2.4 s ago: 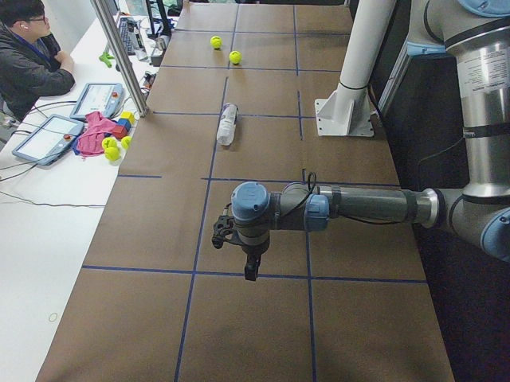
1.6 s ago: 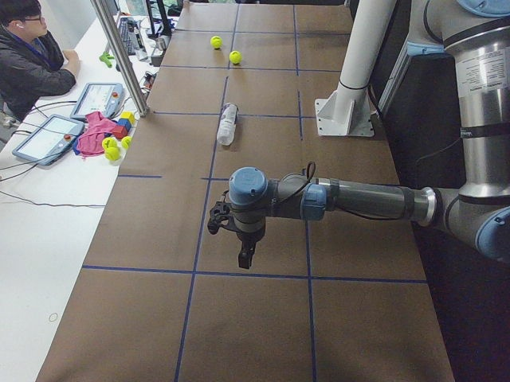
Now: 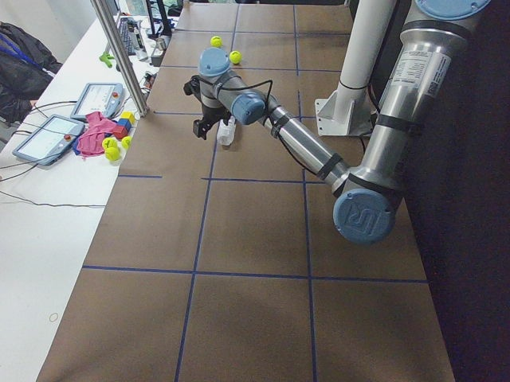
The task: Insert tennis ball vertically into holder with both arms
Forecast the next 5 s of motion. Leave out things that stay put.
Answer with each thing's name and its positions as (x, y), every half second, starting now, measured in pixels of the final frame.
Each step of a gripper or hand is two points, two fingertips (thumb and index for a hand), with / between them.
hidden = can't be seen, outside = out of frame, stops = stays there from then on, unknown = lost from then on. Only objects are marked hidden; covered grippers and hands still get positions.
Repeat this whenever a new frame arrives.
human hand on the left: outside outside outside outside outside (34, 93)/(39, 97) (34, 78)/(42, 84) (34, 68)/(43, 75) (35, 60)/(45, 68) (35, 74)/(42, 80) (34, 99)/(38, 101)
human hand on the right: outside outside outside outside outside outside (29, 73)/(24, 77) (30, 67)/(25, 70) (31, 59)/(26, 61) outside outside
robot's left gripper: (204, 140)/(224, 127) (216, 109)/(236, 104) (227, 95)/(246, 93) (226, 91)/(244, 89) (227, 97)/(245, 98) (226, 99)/(244, 102) (223, 104)/(240, 107) (220, 110)/(238, 112) (219, 115)/(236, 118) stops

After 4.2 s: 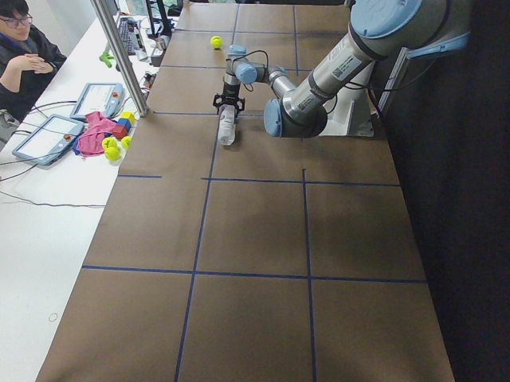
clear tennis ball can: (227, 124) (227, 123) (227, 116) (230, 94) (233, 82) (236, 80) (239, 78) (240, 83) (241, 90) (241, 95) (241, 96)
human hand on the left: (35, 57)/(45, 65) (35, 83)/(41, 87) (35, 101)/(38, 102) stops
robot's left gripper: (219, 116)/(236, 119) (220, 117)/(234, 119) (220, 109)/(233, 111) (221, 83)/(235, 85) (222, 60)/(237, 61) (228, 62)/(243, 60) (231, 57)/(246, 55) (231, 65)/(246, 62) (233, 77)/(247, 74) (233, 83)/(246, 80) (232, 87)/(247, 83)

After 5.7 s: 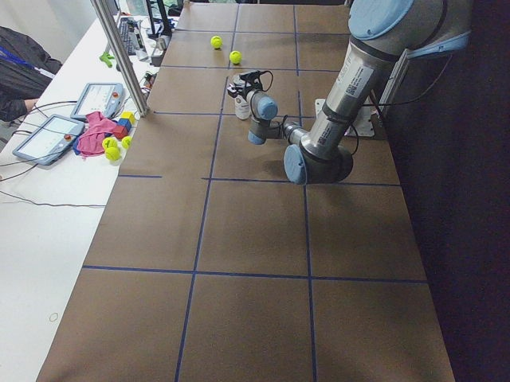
yellow tennis ball: (235, 57) (235, 57) (235, 57) (235, 57) (235, 57) (234, 56) (233, 55) (237, 51) (241, 47) (240, 53) (240, 59)
robot's right gripper: (257, 7)/(253, 0) (247, 18)/(242, 12) (236, 37)/(232, 30) (234, 53)/(231, 46) (238, 61)/(235, 53) (240, 66)/(237, 59) (236, 62)/(234, 56) (236, 56)/(235, 50) (243, 55)/(243, 50) (245, 60)/(246, 54) (240, 70)/(241, 63)

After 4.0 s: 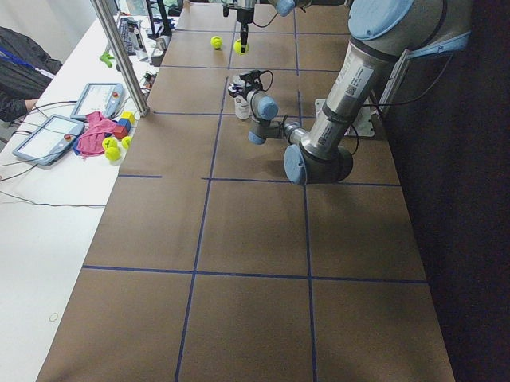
yellow tennis ball: (241, 47) (240, 53) (240, 59) (240, 65) (241, 85) (241, 106) (241, 111) stops
robot's right gripper: (243, 55)/(243, 50) (245, 59)/(246, 54) (240, 70)/(241, 63) (241, 75)/(242, 68) (242, 77)/(244, 70) (243, 78)/(245, 68) (243, 77)/(245, 68) (234, 66)/(235, 57) (222, 45)/(220, 35) (216, 33)/(211, 24) (213, 38)/(208, 29)

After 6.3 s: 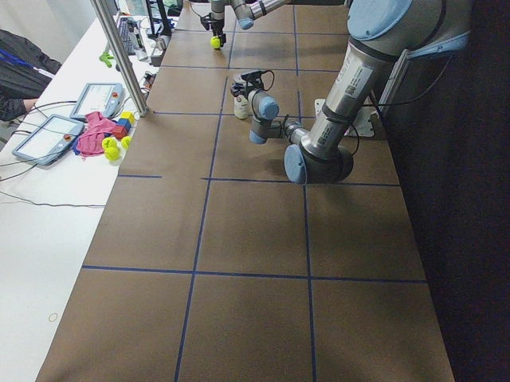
yellow tennis ball: (216, 42) (214, 39) (213, 36) (218, 40) (228, 49) (239, 59) (244, 70) (243, 84) (241, 99) stops
robot's right gripper: (223, 49)/(217, 41) (220, 49)/(215, 42) (215, 44)/(212, 39) (226, 46)/(225, 41) (237, 60)/(238, 55) (245, 69)/(246, 64) (248, 73)/(249, 67) (247, 74)/(249, 66) (247, 74)/(248, 66) (242, 67)/(242, 59) (233, 52)/(232, 44)

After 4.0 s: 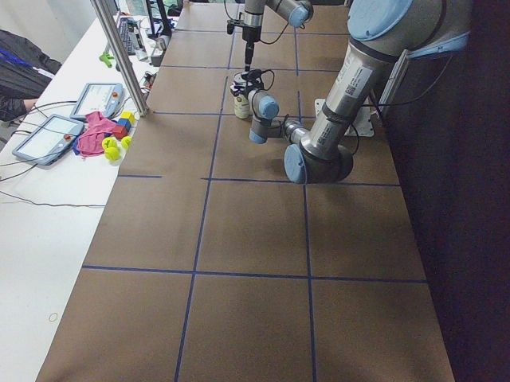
robot's left gripper: (234, 85)/(247, 81) (233, 85)/(248, 81) (231, 82)/(248, 78) (230, 71)/(248, 67) (223, 62)/(241, 58) (213, 72)/(230, 67) (191, 96)/(209, 90) (171, 134)/(191, 126) (176, 186)/(193, 171) (209, 244)/(220, 222) (232, 269)/(238, 242)
robot's right gripper: (247, 74)/(248, 66) (242, 67)/(243, 59) (234, 52)/(232, 44) (231, 38)/(227, 29) (235, 20)/(229, 12) (244, 4)/outside (253, 1)/outside (259, 1)/outside (265, 3)/outside stops

